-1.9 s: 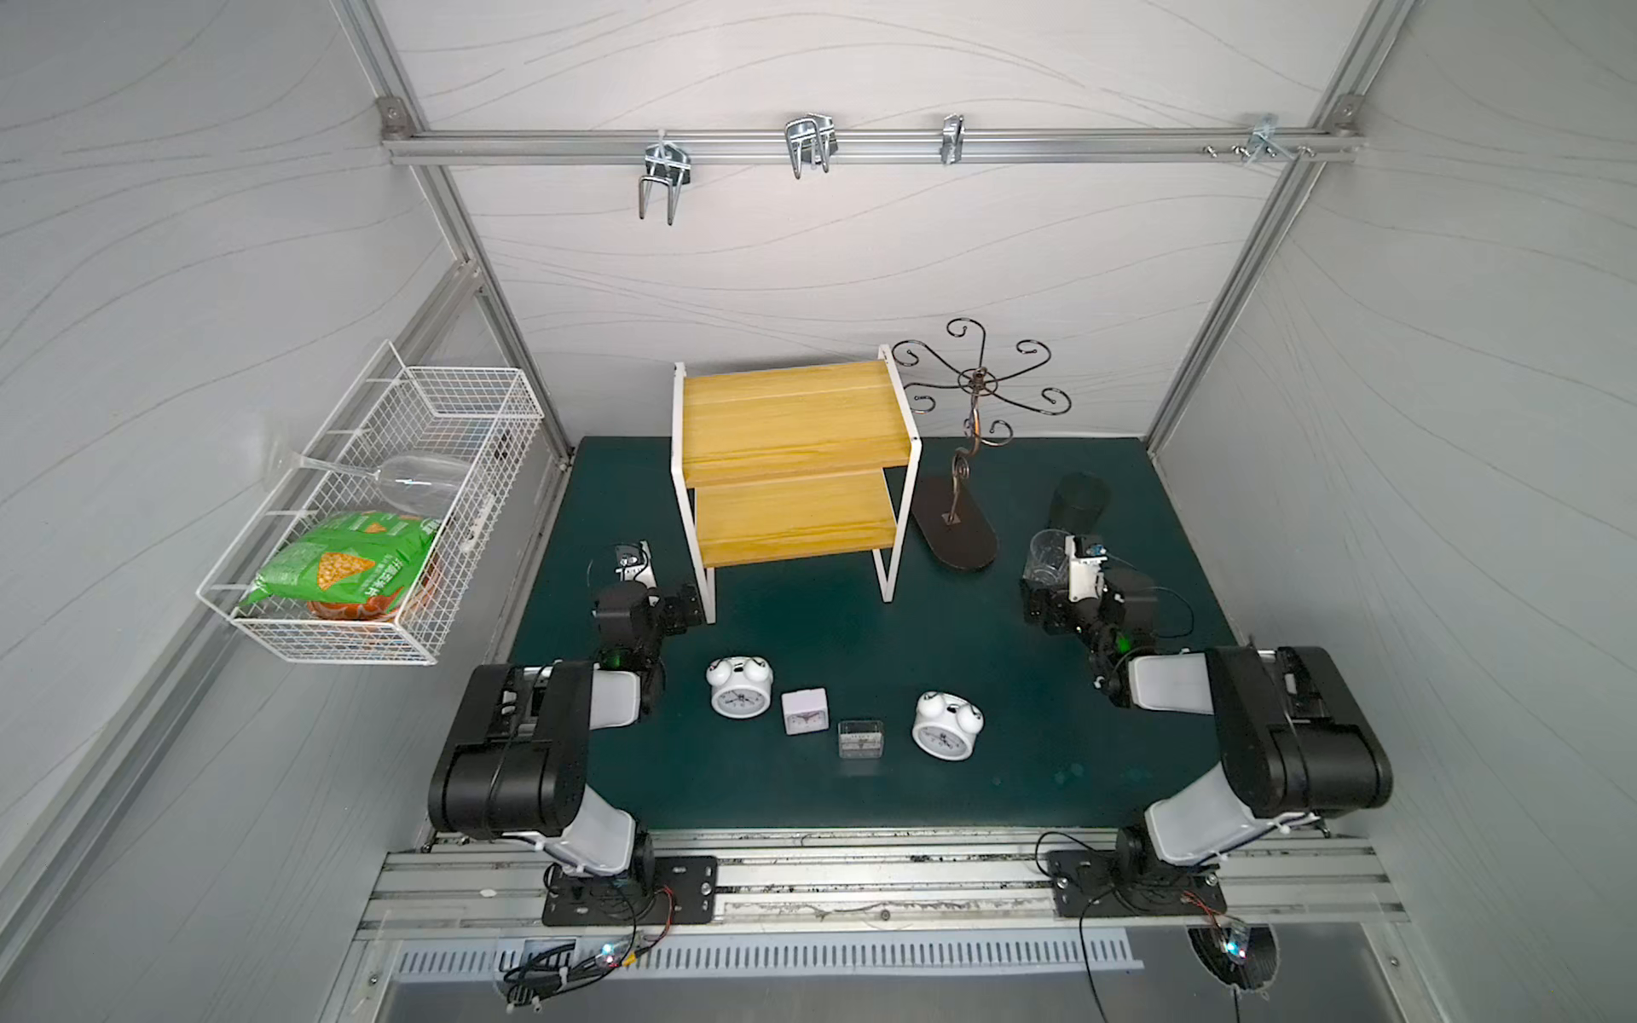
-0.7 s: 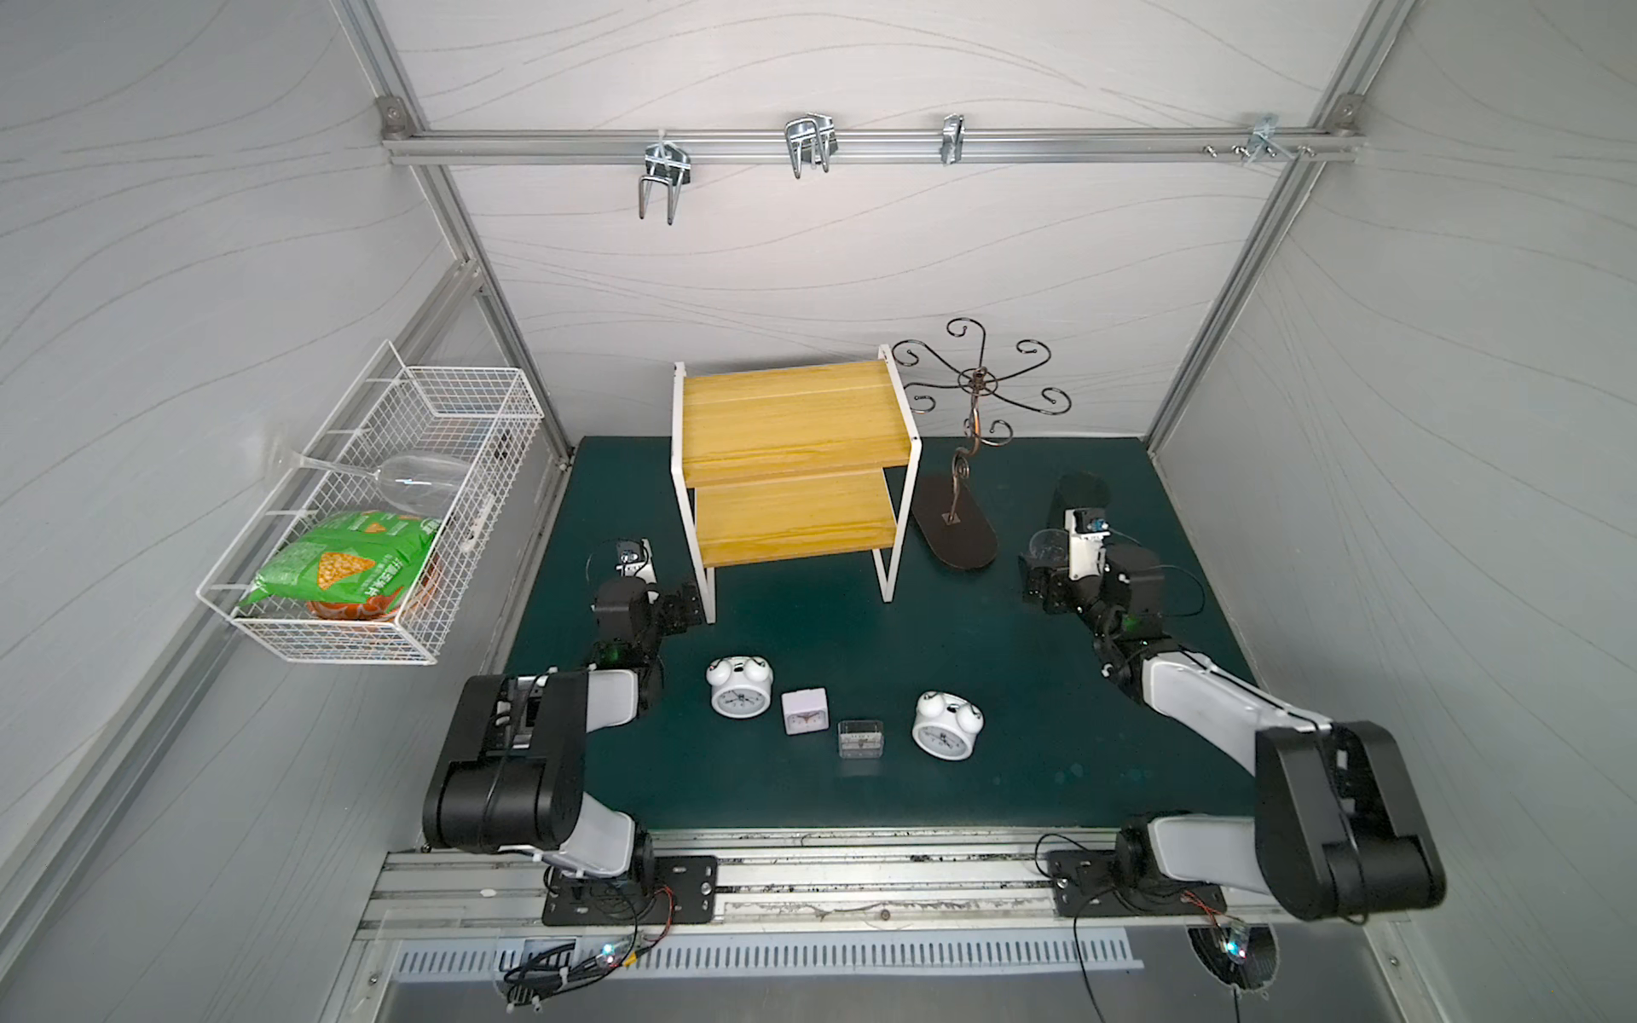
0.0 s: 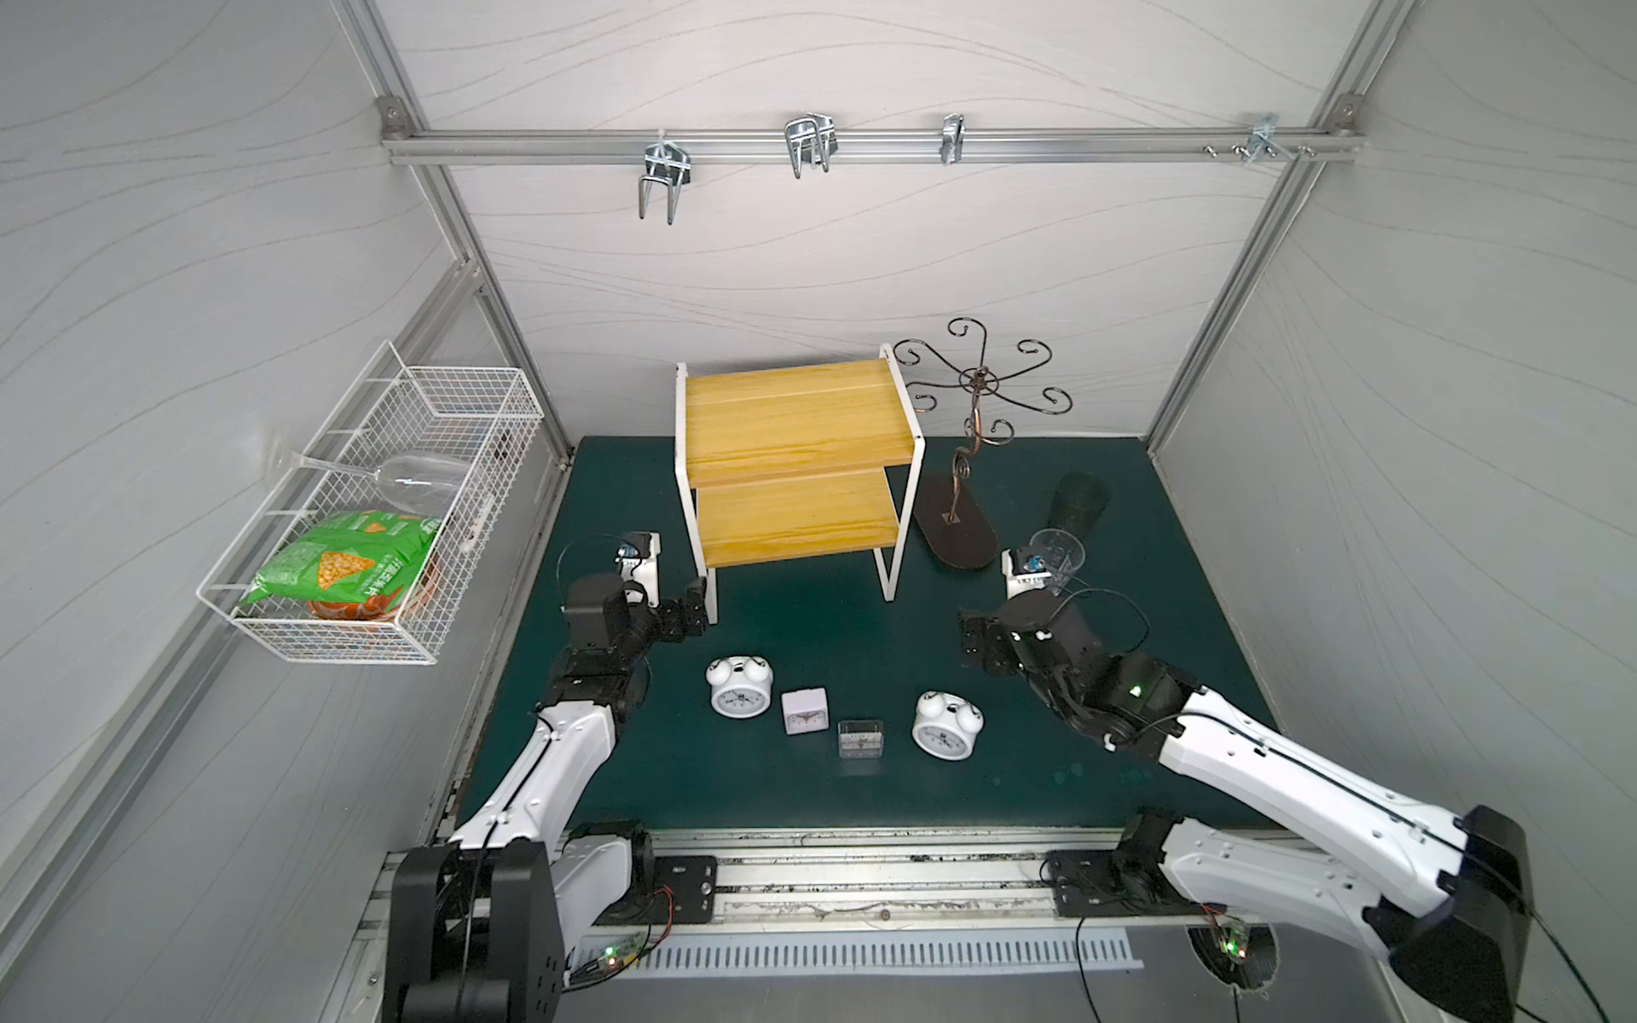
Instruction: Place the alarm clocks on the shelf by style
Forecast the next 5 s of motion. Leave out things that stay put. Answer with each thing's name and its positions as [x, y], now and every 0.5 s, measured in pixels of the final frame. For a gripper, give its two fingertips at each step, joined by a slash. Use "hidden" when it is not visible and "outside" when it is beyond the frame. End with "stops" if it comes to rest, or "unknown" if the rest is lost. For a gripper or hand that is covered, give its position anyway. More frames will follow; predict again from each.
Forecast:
white twin-bell alarm clock: [946, 726] [946, 726] [946, 726] [946, 726] [946, 726] [946, 726] [946, 724] [948, 720] [951, 714] [955, 705] [962, 675]
left gripper: [706, 586]/[708, 621] [716, 609]/[714, 644] [719, 619]/[716, 657] [723, 626]/[718, 663] [742, 663]/[725, 693] [745, 703]/[713, 733] [761, 738]/[712, 767] [771, 743]/[723, 772] [776, 737]/[732, 769] stops
right gripper: [967, 652]/[969, 614] [916, 719]/[944, 673] [888, 729]/[995, 739] [897, 743]/[1002, 749] [896, 738]/[999, 749] [895, 731]/[994, 744] [901, 727]/[987, 742] [908, 724]/[981, 739] [915, 719]/[980, 734] [919, 708]/[987, 722] [924, 682]/[997, 689]

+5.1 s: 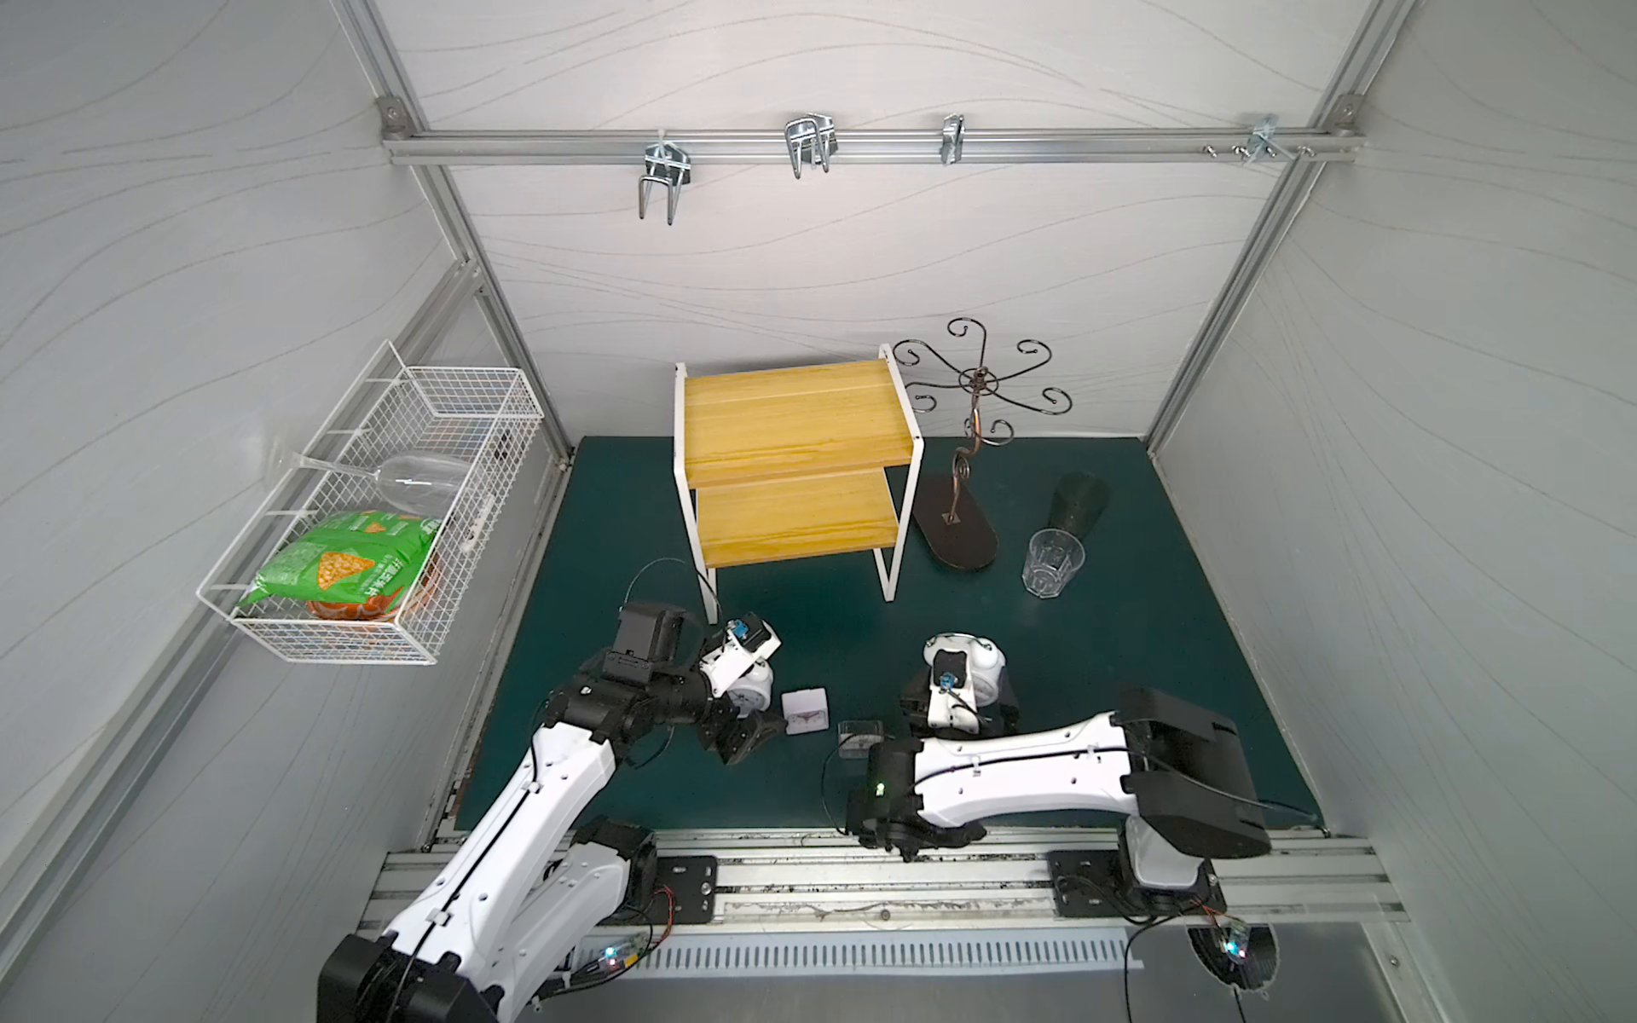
white twin-bell alarm clock: [964, 668] [968, 635] [906, 587] [884, 564] [864, 546] [854, 532] [854, 519] [846, 513] [842, 506] stops
left gripper: [780, 724]/[737, 760] [782, 720]/[739, 756] [779, 703]/[737, 740] [770, 683]/[734, 724] [762, 670]/[729, 711] stops
right gripper: [926, 675]/[1000, 680] [932, 652]/[999, 639] [878, 608]/[939, 585] [855, 584]/[917, 561] [833, 567]/[897, 544] [824, 553]/[888, 530] [823, 539]/[887, 519] [813, 531]/[879, 513] [809, 521]/[876, 506] stops

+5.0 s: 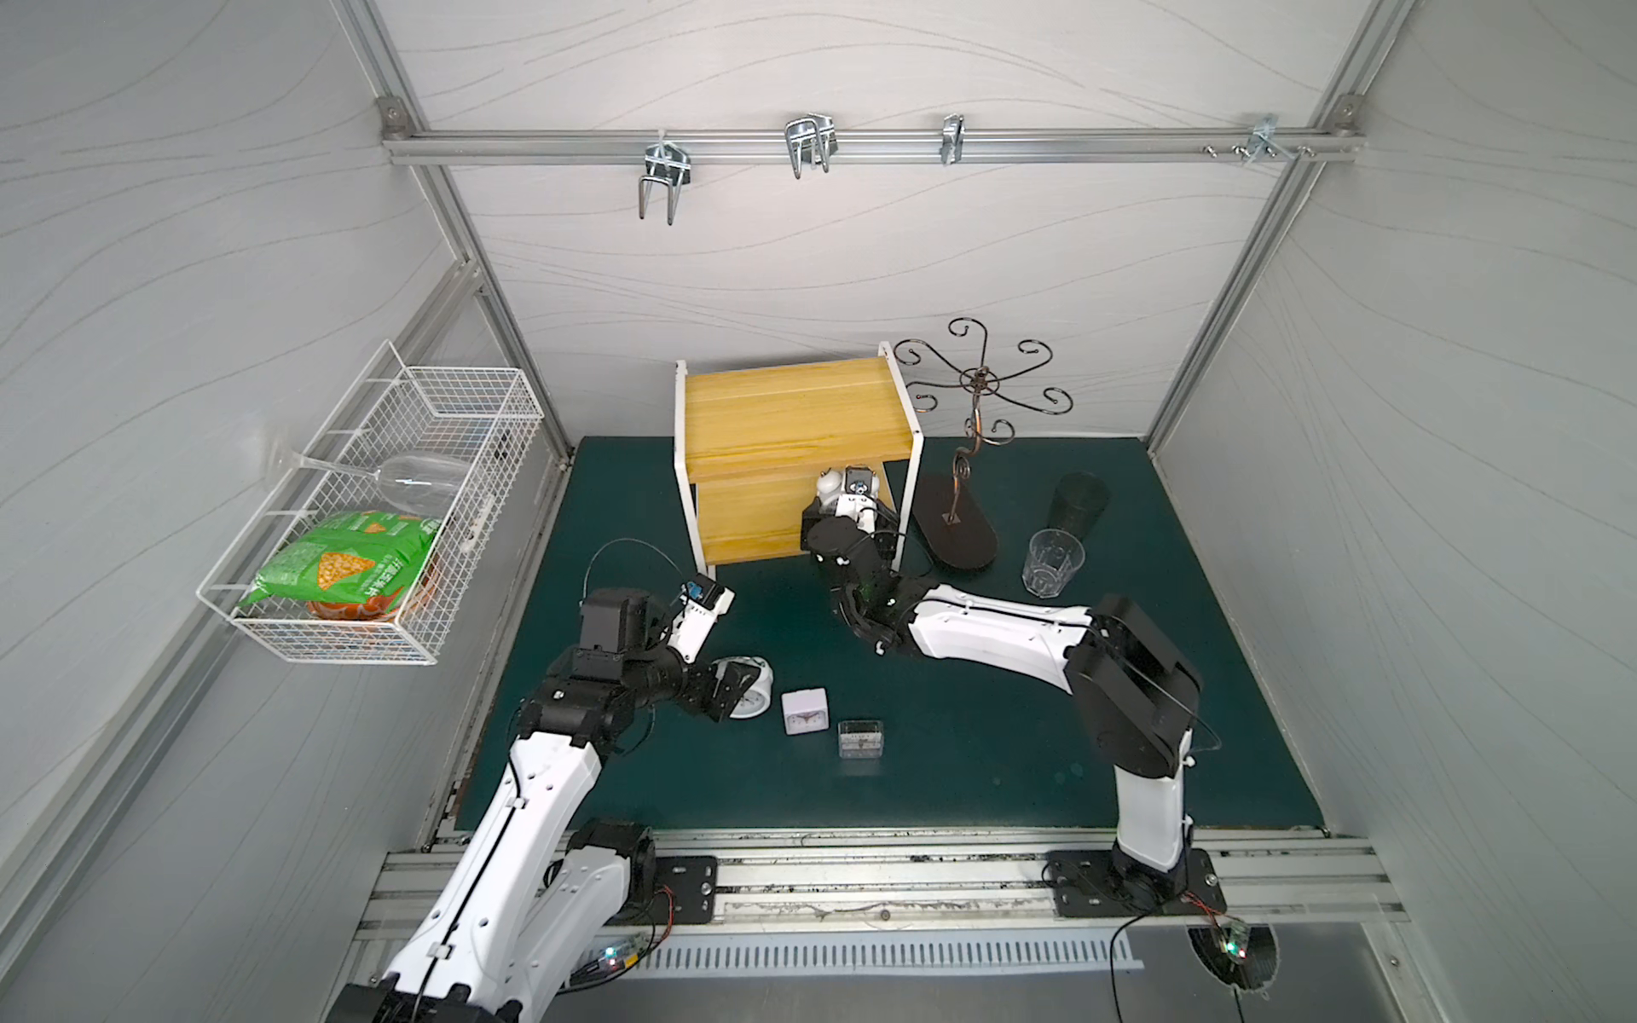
left gripper: [760, 670]/[726, 714] [760, 670]/[726, 714] [760, 670]/[726, 714] [760, 670]/[726, 714] [760, 670]/[726, 714] [760, 670]/[726, 714] [760, 673]/[726, 716] [757, 685]/[716, 729] [749, 680]/[711, 724] [733, 662]/[707, 703] [714, 646]/[702, 687]
right gripper: [813, 511]/[883, 504] [811, 506]/[883, 504] [811, 510]/[889, 507] [811, 518]/[898, 515] [813, 527]/[906, 523] [813, 538]/[912, 530] [821, 568]/[921, 568] [847, 644]/[946, 639] [829, 690]/[923, 680] [756, 726]/[853, 706] [716, 732]/[815, 716]

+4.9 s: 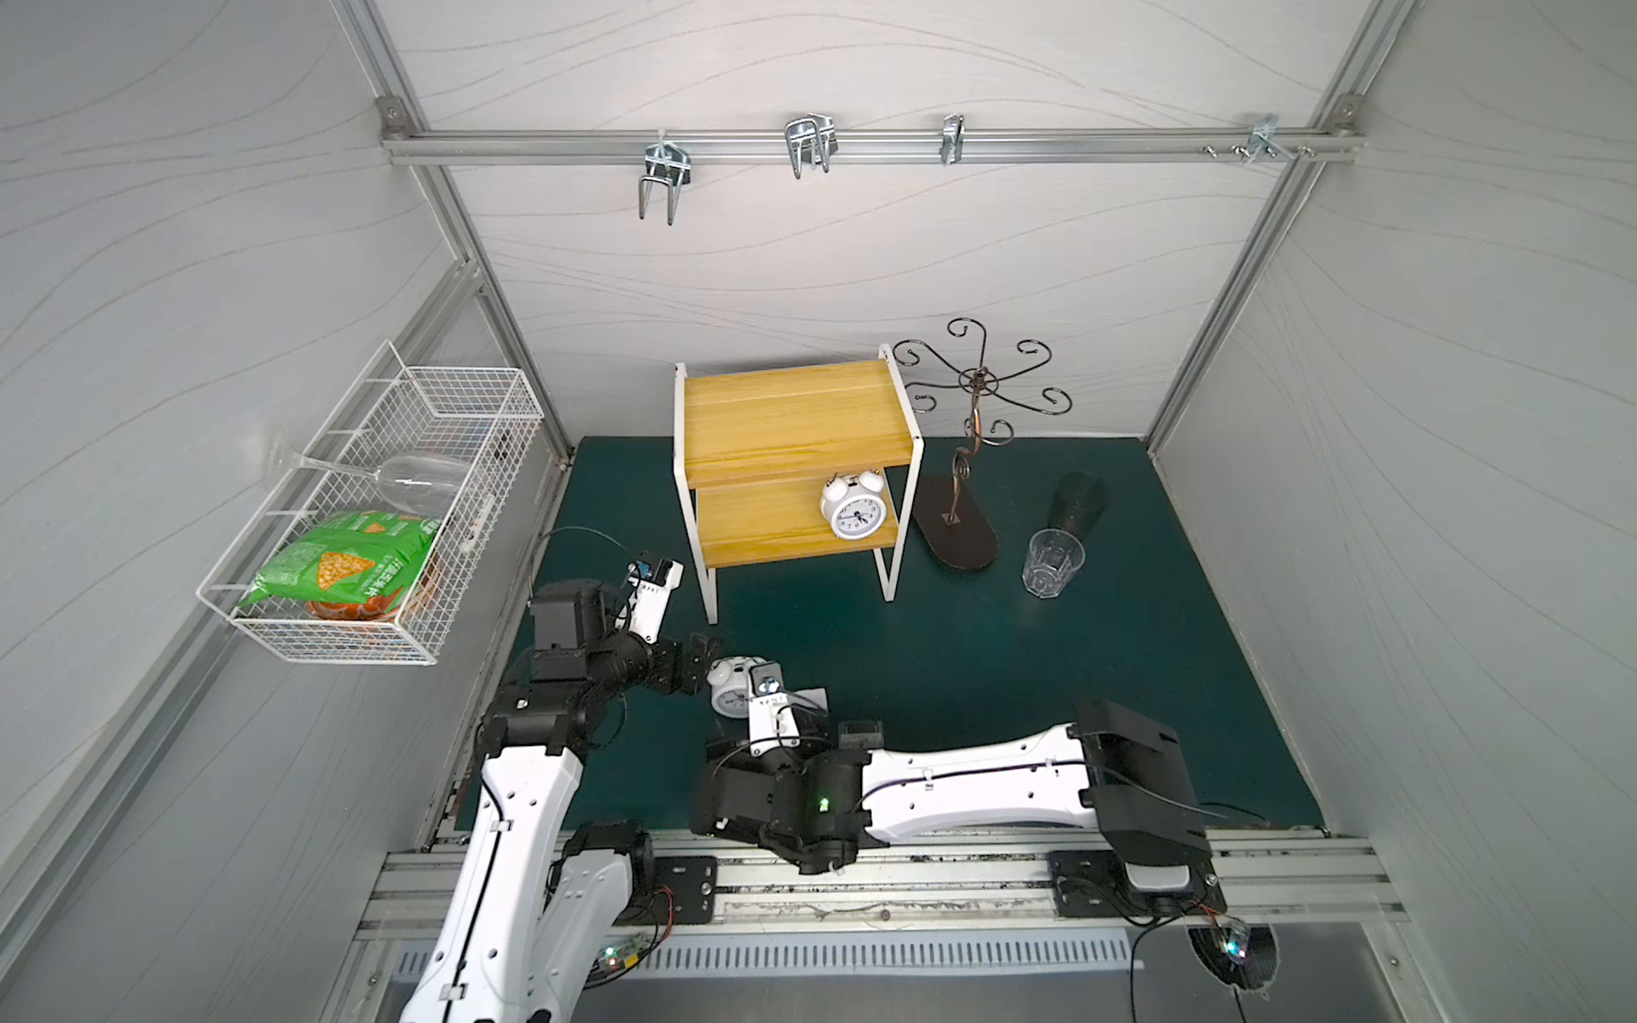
small lilac square clock: [806, 711] [806, 711] [806, 711] [807, 711] [809, 710] [812, 709] [813, 708] [813, 708] [816, 708] [829, 706] [841, 704]
left gripper: [716, 644]/[703, 685] [706, 650]/[696, 693] [708, 655]/[696, 698] [708, 655]/[696, 698] [708, 655]/[696, 698] [708, 655]/[696, 698] [710, 656]/[696, 700] [716, 663]/[696, 708] [722, 679]/[692, 724] [724, 697]/[684, 739] [724, 701]/[683, 742]
right gripper: [719, 731]/[818, 716] [706, 734]/[801, 716] [698, 714]/[790, 701] [700, 710]/[792, 701] [701, 705]/[791, 699] [701, 696]/[785, 695] [701, 694]/[784, 696] [702, 699]/[788, 701] [709, 704]/[796, 703] [723, 710]/[813, 703] [739, 709]/[826, 703]

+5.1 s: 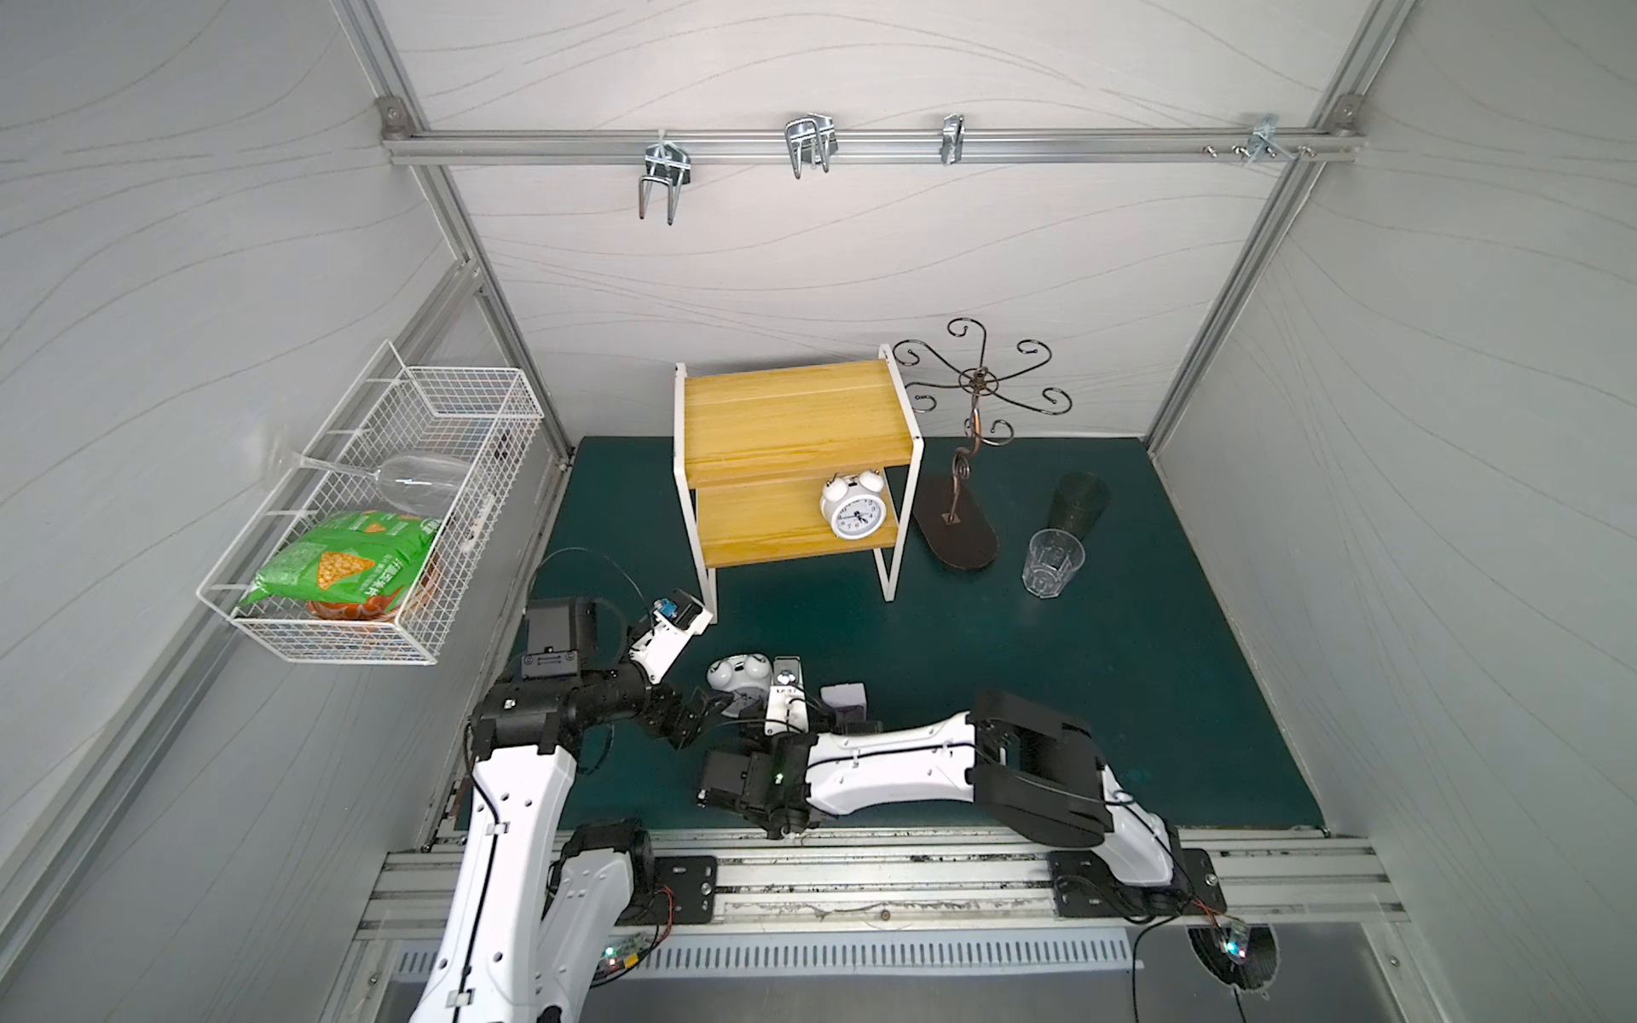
white twin-bell alarm clock: [739, 683] [739, 683] [739, 683] [739, 683] [739, 683] [749, 683] [773, 668] [779, 616] [761, 561] [757, 536] [764, 524]
right gripper: [742, 708]/[829, 703] [708, 711]/[801, 701] [701, 701]/[790, 691] [706, 698]/[778, 685] [706, 698]/[775, 685] [716, 698]/[785, 685] [742, 685]/[808, 670] [749, 638]/[813, 616] [731, 584]/[795, 559] [726, 556]/[790, 533] [733, 544]/[797, 522]

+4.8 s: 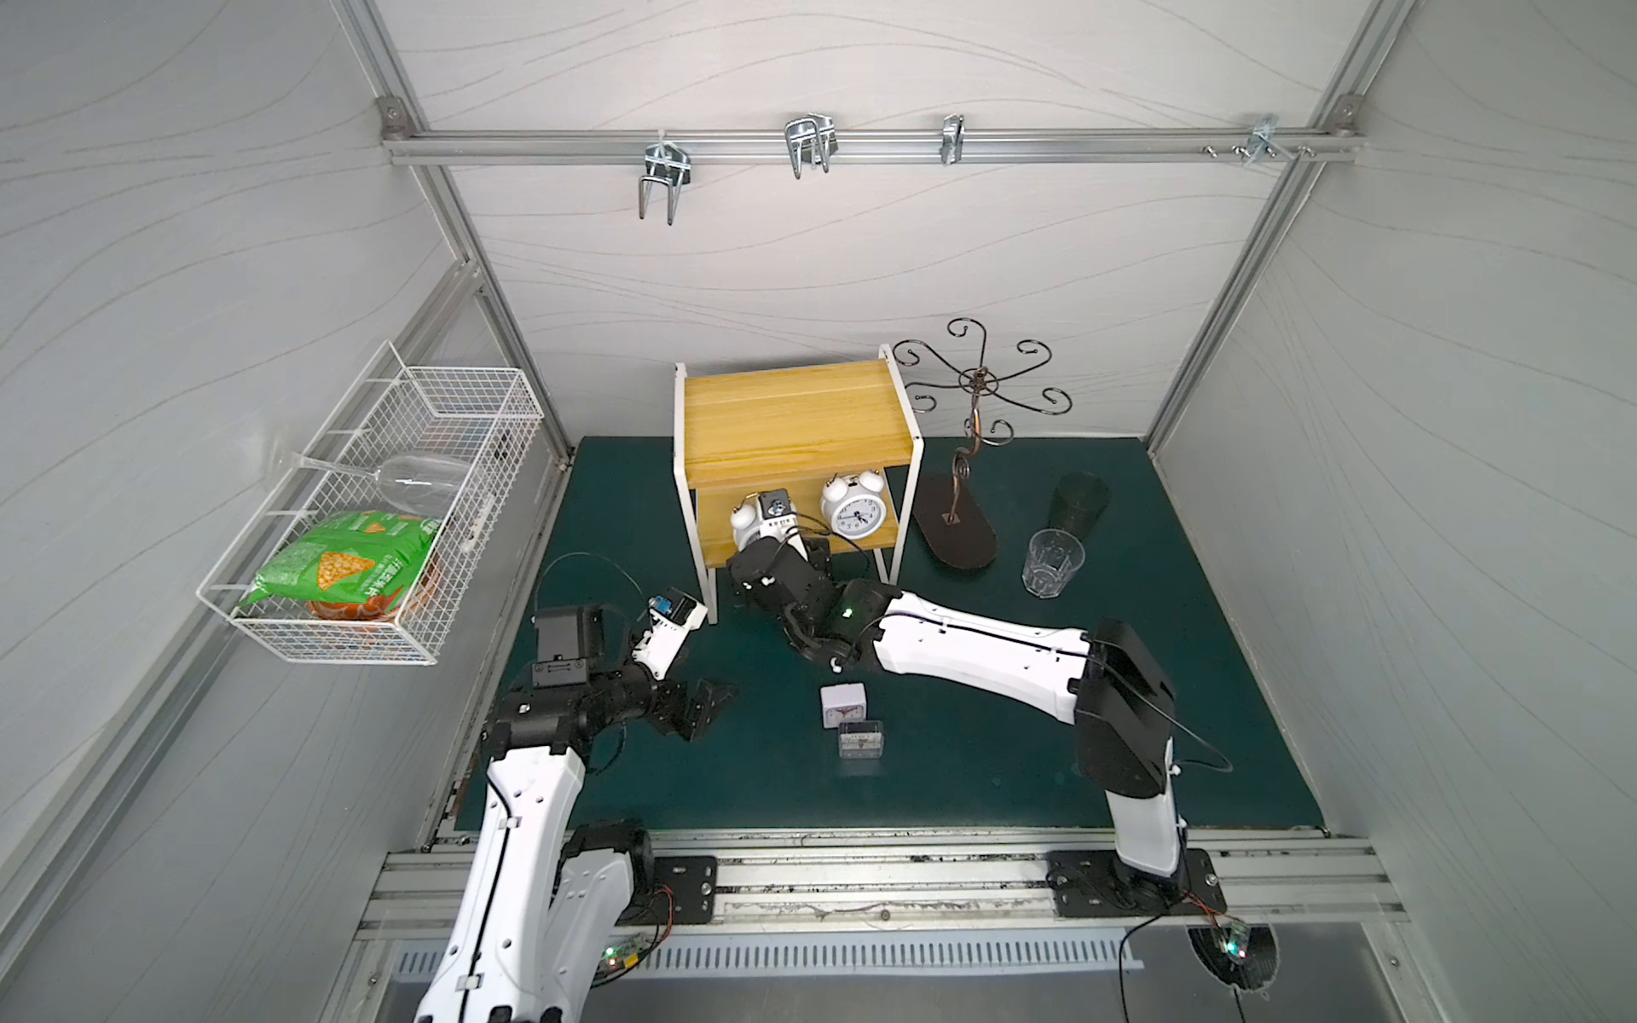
right gripper: [734, 547]/[798, 524] [733, 541]/[796, 520] [729, 537]/[793, 517] [724, 534]/[788, 513] [721, 532]/[785, 511] [721, 532]/[787, 511] [720, 534]/[791, 514] [719, 538]/[798, 518] [719, 542]/[806, 524] [720, 558]/[816, 539] [745, 592]/[846, 584]

